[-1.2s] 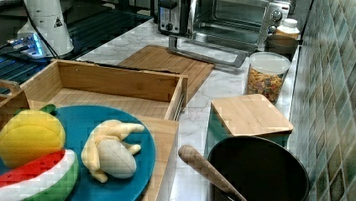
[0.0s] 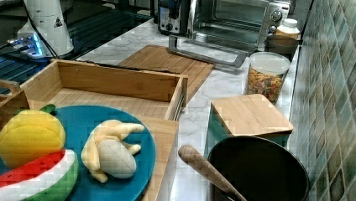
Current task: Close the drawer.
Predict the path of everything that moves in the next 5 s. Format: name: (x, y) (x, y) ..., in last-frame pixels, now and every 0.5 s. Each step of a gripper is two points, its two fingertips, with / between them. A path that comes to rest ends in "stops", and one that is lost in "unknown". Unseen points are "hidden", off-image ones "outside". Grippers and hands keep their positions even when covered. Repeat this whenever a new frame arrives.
wooden drawer: (106, 89) (106, 89) (106, 89) (106, 89) (105, 90) (104, 91) (98, 99) (92, 108) hidden hidden hidden
black robot gripper: (172, 20)/(174, 19) (168, 35)/(170, 34) (151, 50)/(153, 49) (152, 59)/(154, 58) (147, 66)/(150, 65) (134, 71)/(137, 70) (127, 84)/(130, 83) (119, 99)/(122, 98) (105, 109)/(108, 108) stops

